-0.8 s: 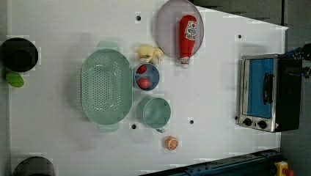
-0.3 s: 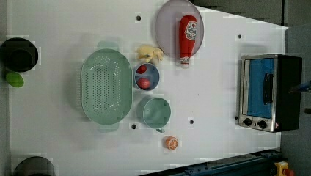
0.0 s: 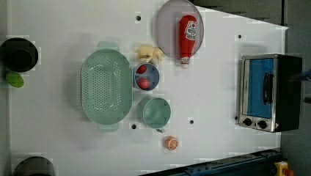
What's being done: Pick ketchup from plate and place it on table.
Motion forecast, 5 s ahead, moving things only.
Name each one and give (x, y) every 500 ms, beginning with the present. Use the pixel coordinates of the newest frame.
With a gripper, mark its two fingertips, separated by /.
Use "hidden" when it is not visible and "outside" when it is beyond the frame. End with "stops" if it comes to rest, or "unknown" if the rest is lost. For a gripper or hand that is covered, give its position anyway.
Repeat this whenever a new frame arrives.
red plush ketchup bottle: (187, 39) (187, 39) (187, 39) (187, 39) (186, 37) (186, 36) (187, 34) (208, 35) (256, 38) (261, 55) (244, 78)
black two-finger gripper: (290, 79)/(304, 100) (257, 69)/(271, 84) (224, 60)/(239, 69) (191, 50)/(206, 53) (183, 44)/(198, 47) (176, 39)/(192, 42) (179, 37)/(193, 39) (199, 37)/(214, 39) (244, 39)/(262, 42) (250, 55)/(267, 59) (233, 77)/(248, 82)

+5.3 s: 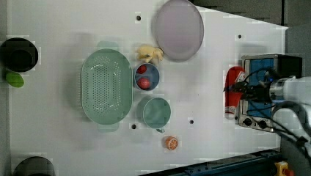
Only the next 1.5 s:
red plush ketchup bottle: (234, 91) (212, 90) (199, 90) (198, 90)
black two-finger gripper: (224, 90)/(238, 94) (206, 89)/(219, 96) (206, 87)/(219, 98) (215, 82)/(229, 93)

